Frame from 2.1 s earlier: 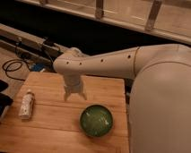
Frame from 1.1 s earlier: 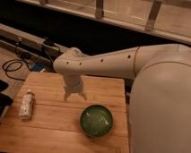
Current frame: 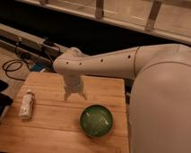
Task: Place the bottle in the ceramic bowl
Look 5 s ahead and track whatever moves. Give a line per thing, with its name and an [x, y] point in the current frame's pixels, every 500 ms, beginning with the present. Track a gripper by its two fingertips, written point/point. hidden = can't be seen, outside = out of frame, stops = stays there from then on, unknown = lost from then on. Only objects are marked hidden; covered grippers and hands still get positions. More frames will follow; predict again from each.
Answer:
robot's right gripper: [68, 100]/[87, 98] [60, 92]/[78, 89] [53, 88]/[71, 84] [58, 90]/[76, 87] [50, 92]/[68, 89] [31, 91]/[48, 87] [28, 90]/[46, 86] [22, 94]/[40, 89] [21, 98]/[39, 92] [18, 101]/[35, 95] [18, 104]/[35, 98]

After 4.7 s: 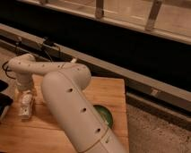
white plastic bottle: [27, 106] [27, 106] [25, 107] [25, 107] [26, 106] [30, 98] [41, 92] [52, 92] [60, 94] [61, 91] [71, 94]
robot's right gripper: [18, 102]/[35, 96] [18, 105]/[34, 99] [20, 106]/[32, 102] [26, 104]/[27, 103] [26, 104]/[27, 103] [31, 94]/[32, 94] [42, 87]/[43, 87] [58, 89]/[59, 89] [62, 90]/[64, 90] [61, 86]/[62, 86] [72, 88]/[73, 88]

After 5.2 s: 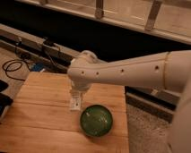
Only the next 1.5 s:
white plastic bottle: [77, 97] [88, 107] stops
robot's right gripper: [79, 91]/[80, 91] [92, 99]/[93, 99] [90, 99]/[95, 100] [83, 98]/[102, 101]

